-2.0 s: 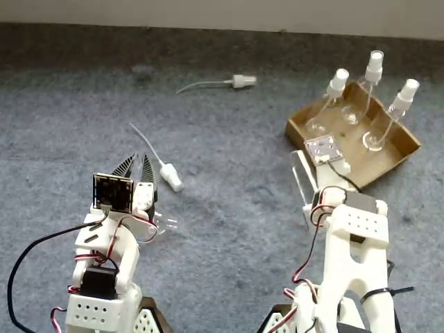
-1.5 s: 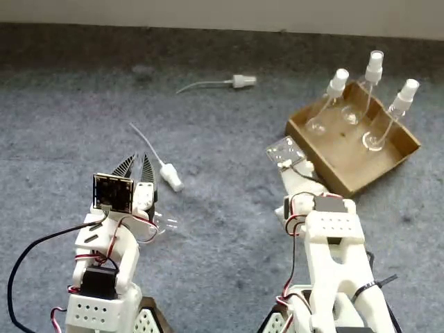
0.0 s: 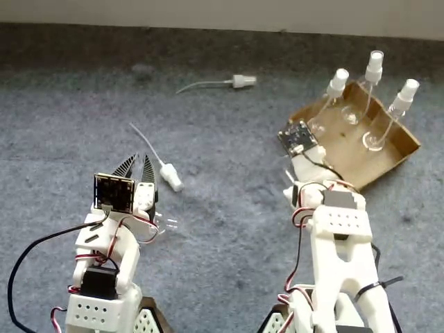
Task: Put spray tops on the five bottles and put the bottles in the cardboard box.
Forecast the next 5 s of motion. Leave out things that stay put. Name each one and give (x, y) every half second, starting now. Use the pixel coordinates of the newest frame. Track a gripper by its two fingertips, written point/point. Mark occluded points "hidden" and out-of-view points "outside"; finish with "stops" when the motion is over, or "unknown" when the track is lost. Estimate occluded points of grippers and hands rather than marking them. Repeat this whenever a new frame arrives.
clear plastic bottle: (309, 190) hidden (296, 183) (309, 176) (306, 180) (307, 178) hidden hidden hidden hidden hidden
left gripper: (136, 153)/(146, 154) (136, 153)/(146, 154) (136, 153)/(146, 154) (136, 153)/(146, 154) (137, 153)/(146, 154) (137, 153)/(146, 154) (137, 153)/(146, 154) (137, 153)/(147, 154) (146, 154)/(155, 156) stops
right gripper: (306, 196)/(327, 182) (297, 203)/(317, 186) (278, 200)/(294, 180) (284, 187)/(303, 168) (302, 189)/(323, 173) (307, 190)/(330, 176) (287, 196)/(307, 178) (287, 185)/(306, 166) (292, 184)/(311, 165) stops

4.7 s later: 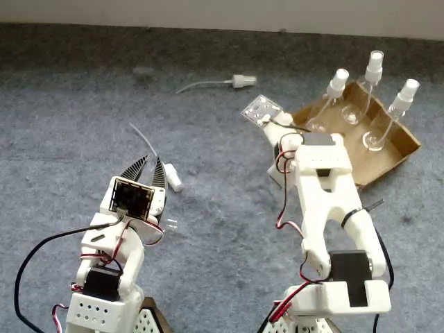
clear plastic bottle: hidden hidden hidden (281, 181) (243, 197) (246, 205) (246, 203) (250, 222) (248, 224) (247, 219) (244, 198)
right gripper: (294, 182)/(314, 163) (295, 187)/(314, 168) (295, 191)/(314, 173) (281, 192)/(291, 173) (250, 208)/(250, 187) (251, 215)/(250, 194) (251, 214)/(250, 192) (255, 232)/(253, 211) (255, 234)/(251, 212) (251, 229)/(250, 207) (244, 209)/(250, 186)

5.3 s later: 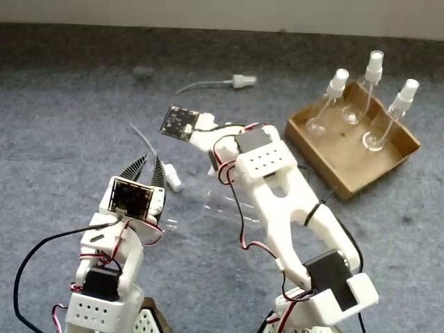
clear plastic bottle: (239, 210) (239, 210) (239, 210) (239, 210) (239, 210) (239, 210) (237, 213) (229, 223) (225, 228) (223, 230) (222, 230)
right gripper: (242, 196)/(255, 168) (248, 157)/(272, 138) (257, 194)/(282, 178) (255, 210)/(282, 199) (253, 207)/(283, 212) (244, 195)/(270, 213) (240, 200)/(267, 214) (242, 200)/(271, 209) (245, 200)/(276, 200) (244, 199)/(276, 196) (228, 198)/(260, 195)

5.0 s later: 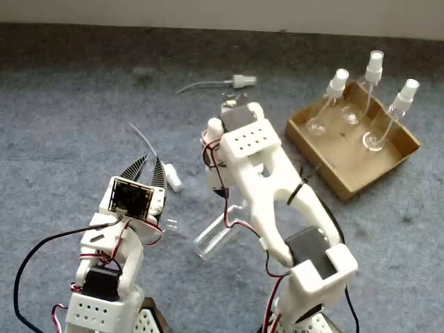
clear plastic bottle: (222, 230) (222, 230) (221, 231) (220, 232) (218, 232) (219, 231) (255, 225) (271, 224) (271, 222) (269, 220) (277, 212)
right gripper: (228, 198)/(260, 195) (219, 216)/(251, 215) (211, 216)/(242, 218) (212, 222)/(239, 226) (209, 224)/(232, 228) (209, 227)/(230, 226) (243, 224)/(263, 215) (257, 224)/(275, 212) (257, 221)/(277, 210) (257, 219)/(276, 209) (262, 204)/(283, 195)

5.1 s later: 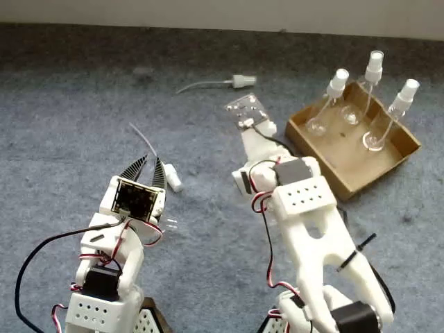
clear plastic bottle: (279, 210) hidden hidden (262, 171) (264, 164) (265, 164) (271, 164) (284, 162) (284, 162) (284, 162) (278, 164)
left gripper: (147, 155)/(157, 156) (147, 155)/(157, 156) (149, 158)/(159, 160) (148, 163)/(156, 166) (144, 168)/(148, 175) (146, 169)/(146, 183) (156, 154)/(154, 175) (164, 158)/(161, 182) (169, 169)/(167, 183) (170, 169)/(168, 182) (168, 157)/(166, 170)
right gripper: (264, 200)/(285, 191) (251, 187)/(278, 177) (243, 176)/(274, 165) (242, 162)/(276, 150) (243, 152)/(278, 139) (244, 152)/(279, 140) (250, 152)/(286, 140) (265, 148)/(302, 139) (265, 148)/(302, 139) (265, 148)/(302, 139) (259, 150)/(296, 141)

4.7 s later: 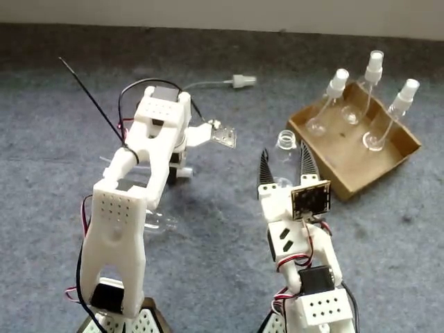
clear plastic bottle: (284, 162) (275, 165) (256, 169) (256, 169) (257, 169) (258, 169) (258, 169) (258, 169) (258, 169) (256, 169) (247, 169)
white spray top with tube: (158, 169) (151, 154) hidden hidden hidden (169, 79) (144, 76) (127, 74) hidden hidden (185, 94)
left gripper: (171, 168)/(169, 180) (166, 151)/(164, 163) (151, 111)/(159, 119) (144, 78)/(157, 81) (164, 58)/(180, 61) (168, 45)/(185, 48) (142, 39)/(162, 42) (135, 43)/(157, 47) (159, 66)/(180, 72) (178, 82)/(201, 89) (175, 69)/(210, 74)
right gripper: (265, 148)/(302, 139) (255, 152)/(291, 142) (234, 158)/(268, 144) (234, 158)/(268, 144) (236, 158)/(270, 144) (237, 157)/(271, 144) (237, 157)/(271, 144) (237, 157)/(271, 144) (237, 157)/(271, 144) (235, 158)/(269, 144) (225, 159)/(259, 143)

